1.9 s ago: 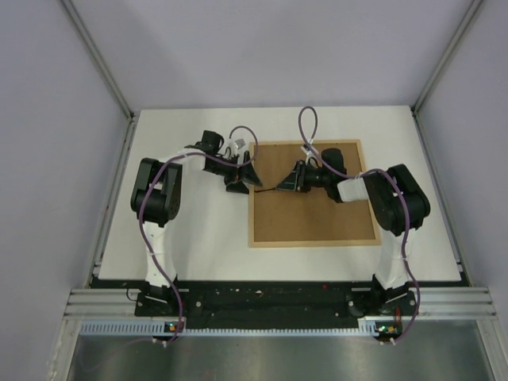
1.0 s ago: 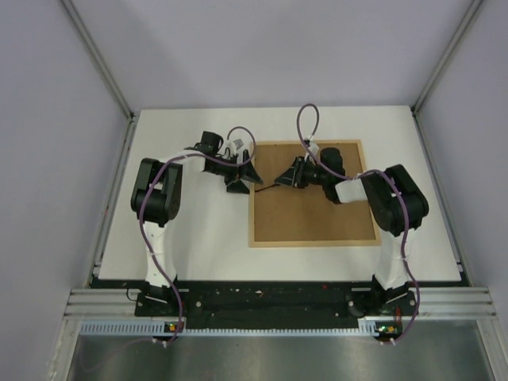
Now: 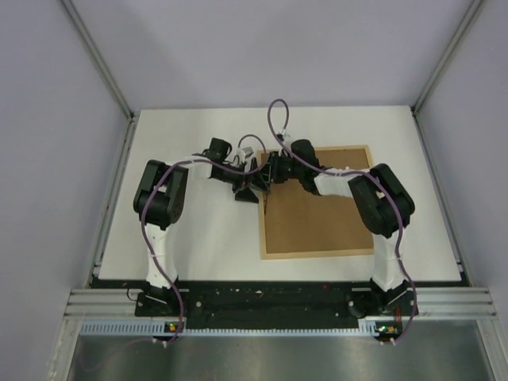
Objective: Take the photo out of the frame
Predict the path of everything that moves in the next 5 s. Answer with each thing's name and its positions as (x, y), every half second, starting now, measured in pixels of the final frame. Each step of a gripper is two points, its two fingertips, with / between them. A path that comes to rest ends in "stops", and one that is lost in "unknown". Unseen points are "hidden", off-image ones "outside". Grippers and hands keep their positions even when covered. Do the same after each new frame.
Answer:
red-handled screwdriver: (268, 191) (285, 194) (293, 189) (304, 184) (315, 180) (316, 180) (316, 179) (315, 181) stops
robot's left gripper: (259, 200)/(270, 191) (250, 188)/(259, 179) (252, 191)/(263, 183) (251, 194)/(271, 196) (252, 201)/(268, 205) (259, 207)/(270, 211) (259, 206)/(266, 208) (258, 201)/(264, 202) (250, 193)/(254, 192) (248, 182)/(260, 180) (248, 191)/(262, 193)
robot's right gripper: (254, 179)/(257, 178) (272, 182)/(274, 183) (275, 176)/(277, 177) (301, 162)/(304, 163) (307, 167)/(310, 167) stops

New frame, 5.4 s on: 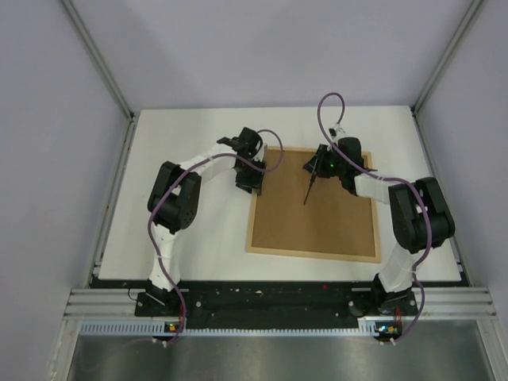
red-handled screwdriver: (312, 182) (312, 182) (312, 182) (305, 170) (300, 161) (300, 157) (300, 156) (296, 161) (289, 173) (286, 181) (286, 184)
robot's left gripper: (251, 192)/(260, 193) (253, 192)/(258, 193) (253, 192)/(257, 191) (257, 178)/(263, 176) (282, 152)/(287, 151) (300, 162)/(302, 160) (303, 162)/(303, 162) (289, 175)/(289, 175) (280, 186)/(280, 186) (280, 190)/(280, 190) (282, 193)/(282, 193)
robot's right gripper: (304, 167)/(308, 167) (304, 167)/(308, 167) (305, 167)/(308, 167) (300, 165)/(304, 165) (288, 141)/(289, 142) (290, 135)/(291, 137) (292, 134)/(293, 135) (301, 138)/(305, 137) (299, 162)/(300, 163) (287, 180)/(288, 179) (287, 184)/(287, 183)

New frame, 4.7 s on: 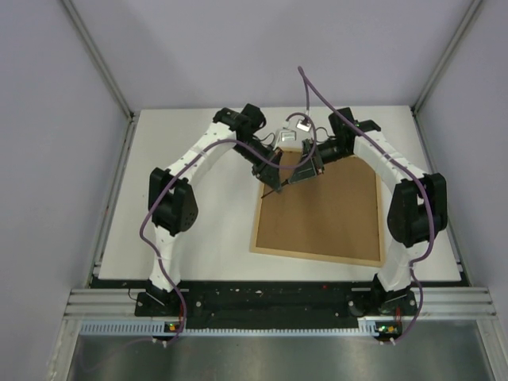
red-handled screwdriver: (286, 183) (286, 186) (288, 185) (295, 168) (290, 160) (293, 161) (293, 162) (291, 164) (289, 164) (292, 164) (293, 164)
robot's left gripper: (280, 191)/(280, 191) (281, 194)/(281, 194) (273, 182)/(278, 188) (245, 157)/(258, 158) (251, 165)/(265, 160) (256, 164)/(268, 158) (261, 168)/(273, 161) stops
robot's right gripper: (288, 183)/(289, 182) (286, 184)/(287, 184) (290, 185)/(290, 184) (293, 166)/(295, 166) (290, 159)/(292, 159) (293, 160)/(295, 161) (291, 162)/(293, 163) (290, 164)/(292, 164) (288, 164)/(289, 165) (291, 163)/(293, 164) (293, 164)/(295, 165)

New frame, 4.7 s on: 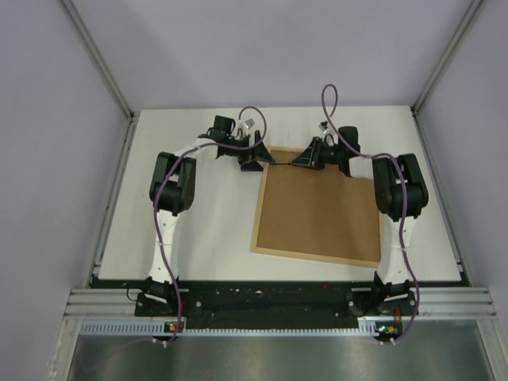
wooden picture frame: (321, 206) (321, 206) (321, 206) (322, 207) (323, 207) (323, 207) (322, 206) (319, 201) (316, 196) (315, 183) (317, 172)
red-handled screwdriver: (293, 164) (293, 164) (291, 164) (292, 163) (296, 163) (295, 164) (293, 163) (290, 162) (285, 160) (276, 157) (274, 159)
robot's right gripper: (292, 163)/(294, 164) (293, 164)/(294, 165) (289, 164)/(291, 165) (292, 162)/(294, 163) (295, 165)/(297, 165) (295, 165)/(296, 165) (293, 164)/(295, 164) (290, 166)/(292, 167) (282, 162)/(284, 163) (270, 160)/(273, 160) (267, 166)/(270, 166)

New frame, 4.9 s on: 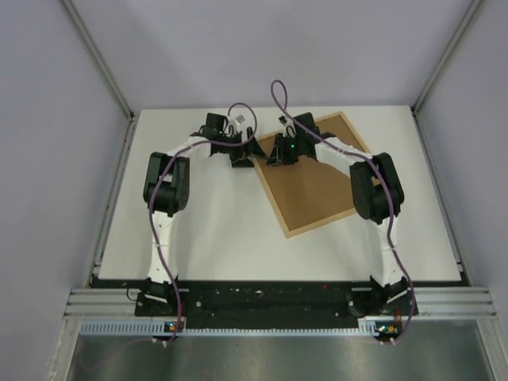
wooden picture frame: (317, 172) (317, 174) (317, 174) (317, 177) (317, 180) (317, 183) (317, 186) (318, 189) stops
red-handled screwdriver: (272, 159) (286, 161) (291, 179) (291, 189) (290, 197) (289, 205) stops
robot's left gripper: (254, 165)/(267, 158) (243, 167)/(261, 161) (241, 159)/(261, 155) (250, 162)/(266, 160) (250, 158)/(260, 158) (250, 158)/(257, 158) (251, 159)/(257, 158) (256, 157)/(260, 156) stops
robot's right gripper: (266, 165)/(269, 165) (286, 165)/(288, 165) (291, 189)/(294, 188) (294, 199)/(297, 198) (295, 211)/(298, 209) (289, 214)/(291, 213) stops

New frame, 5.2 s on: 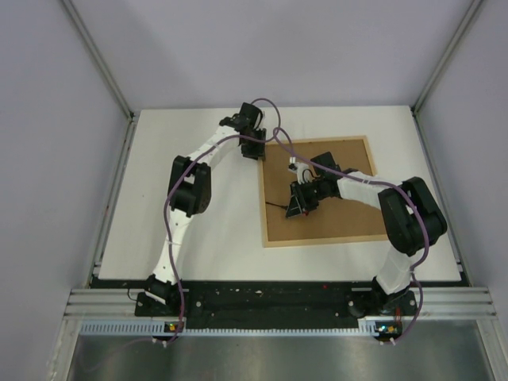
red-handled screwdriver: (287, 207) (286, 207) (286, 207) (286, 207) (282, 181) (251, 166) (222, 172) (223, 174) (223, 177) stops
robot's left gripper: (257, 158)/(264, 159) (262, 157)/(262, 157) (262, 156)/(263, 156) (263, 158)/(267, 156) (228, 146)/(246, 139) (173, 161)/(189, 151) (153, 172)/(169, 160) (148, 170)/(165, 160) (150, 168)/(168, 162) (180, 178)/(199, 181) (182, 170)/(200, 176)
robot's right gripper: (286, 217)/(289, 216) (286, 216)/(288, 215) (286, 216)/(288, 215) (286, 216)/(288, 215) (284, 193)/(286, 191) (247, 174)/(250, 172) (222, 183)/(225, 181) (214, 190)/(227, 175) (222, 174)/(235, 153) (280, 231)/(284, 208) (293, 255)/(294, 238)

